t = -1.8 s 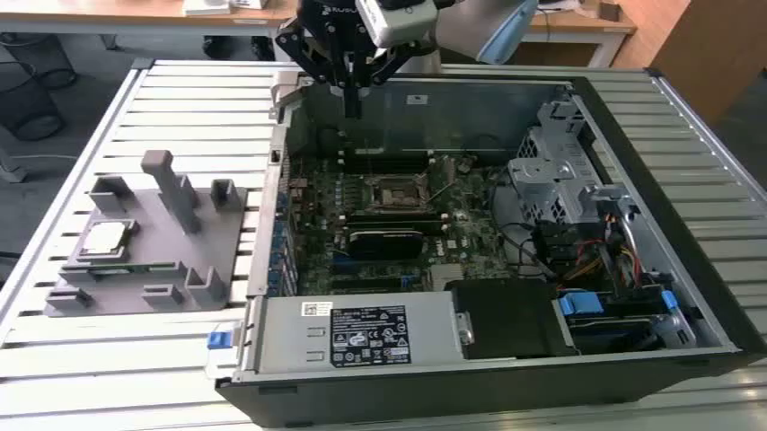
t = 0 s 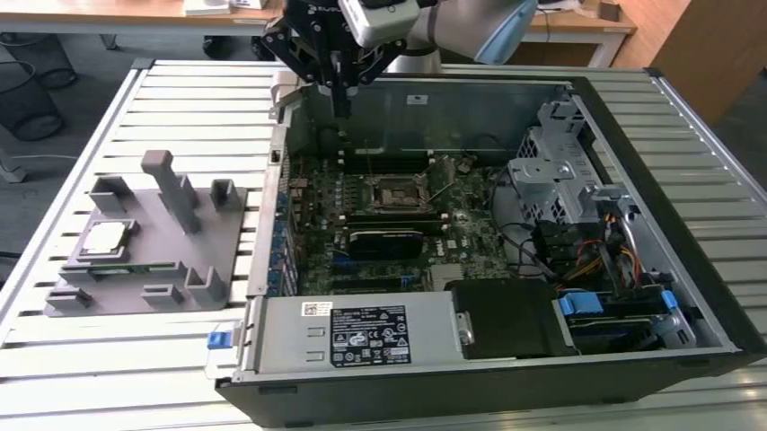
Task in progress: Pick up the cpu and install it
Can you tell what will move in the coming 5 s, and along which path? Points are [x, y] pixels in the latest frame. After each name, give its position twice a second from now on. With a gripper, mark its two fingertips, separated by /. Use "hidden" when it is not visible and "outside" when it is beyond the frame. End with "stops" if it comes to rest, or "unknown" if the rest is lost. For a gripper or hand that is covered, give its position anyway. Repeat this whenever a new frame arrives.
gripper: [343, 121]/[342, 121] [335, 119]/[334, 119] [327, 117]/[327, 117] [325, 116]/[324, 116] [323, 116]/[322, 116] [321, 116]/[321, 116] [319, 116]/[319, 116] [317, 116]/[317, 116] [315, 116]/[315, 116] stops

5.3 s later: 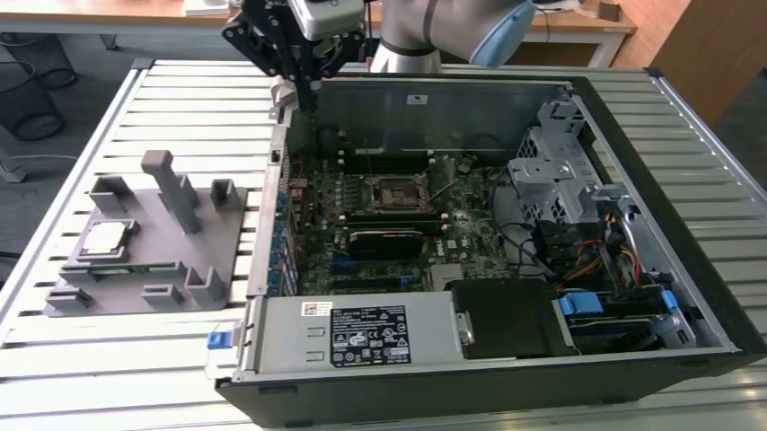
gripper: [309, 116]/[308, 116] [306, 116]/[306, 116] [304, 116]/[303, 116] [301, 116]/[300, 116] [297, 117]/[297, 117] [294, 117]/[294, 117] [291, 117]/[291, 117] [288, 117]/[287, 117] [284, 117]/[284, 117] stops

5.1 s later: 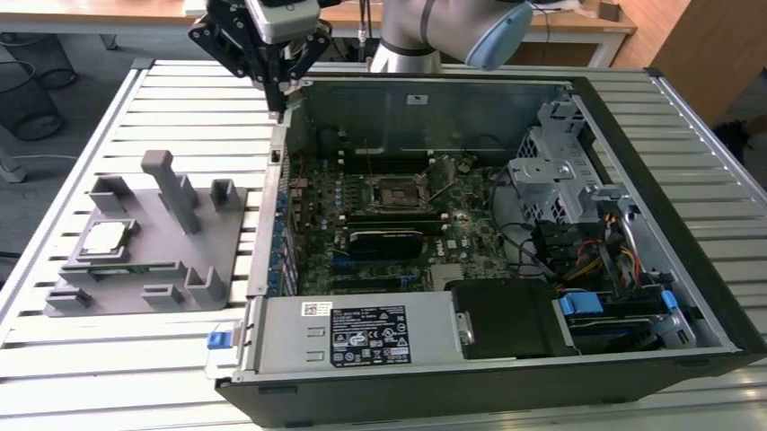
gripper: [279, 117]/[279, 116] [277, 117]/[276, 117] [274, 116]/[274, 116] [272, 116]/[271, 116] [269, 116]/[269, 116] [265, 116]/[265, 116] [262, 116]/[262, 116] [256, 116]/[256, 116] [243, 114]/[243, 114] [224, 114]/[223, 114] [211, 117]/[211, 117]

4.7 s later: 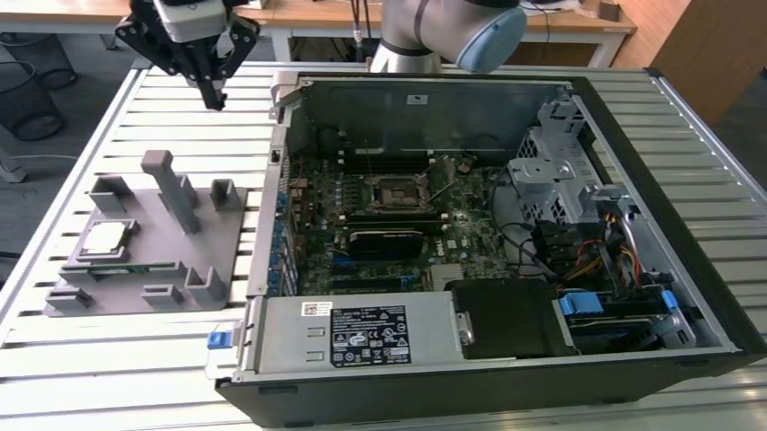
gripper: [218, 115]/[217, 115] [208, 119]/[207, 119] [192, 122]/[191, 122] [174, 125]/[173, 125] [168, 130]/[168, 130] [154, 132]/[154, 132] [138, 134]/[138, 134] [128, 135]/[127, 135] [116, 136]/[116, 136] [106, 137]/[106, 137] [95, 139]/[94, 139]

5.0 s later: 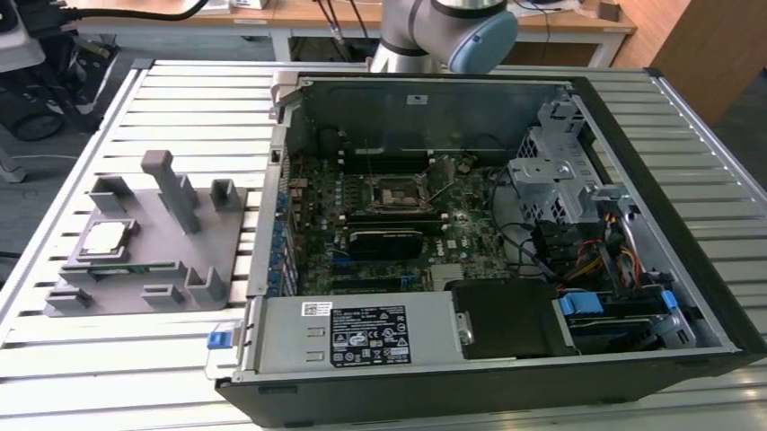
gripper: [95, 139]/[94, 139] [84, 141]/[83, 141] [75, 145]/[75, 145] [66, 148]/[66, 148] [58, 150]/[58, 150] [53, 151]/[53, 151] [48, 151]/[47, 151] [44, 152]/[44, 152] [45, 156]/[44, 156] [48, 161]/[47, 161] [50, 168]/[50, 168]

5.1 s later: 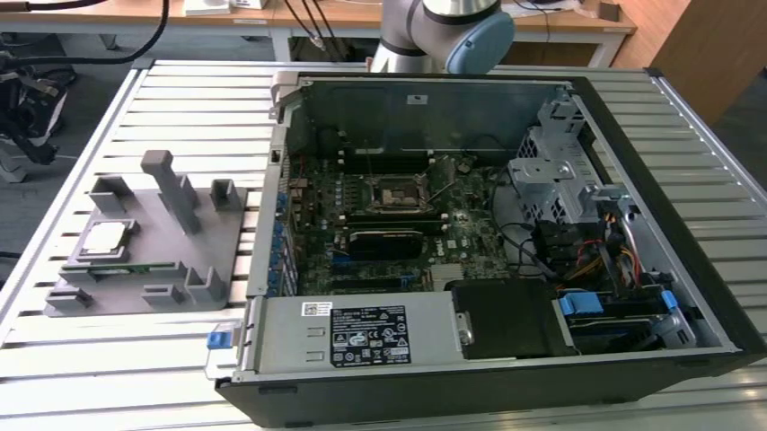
gripper: [51, 169]/[50, 169] [62, 173]/[44, 173] [71, 177]/[37, 176] [81, 180]/[28, 179] [88, 183]/[24, 181] [92, 188]/[28, 186] [94, 193]/[32, 191] [97, 197]/[35, 196] [100, 200]/[37, 202] [104, 206]/[42, 208] [108, 210]/[47, 212]

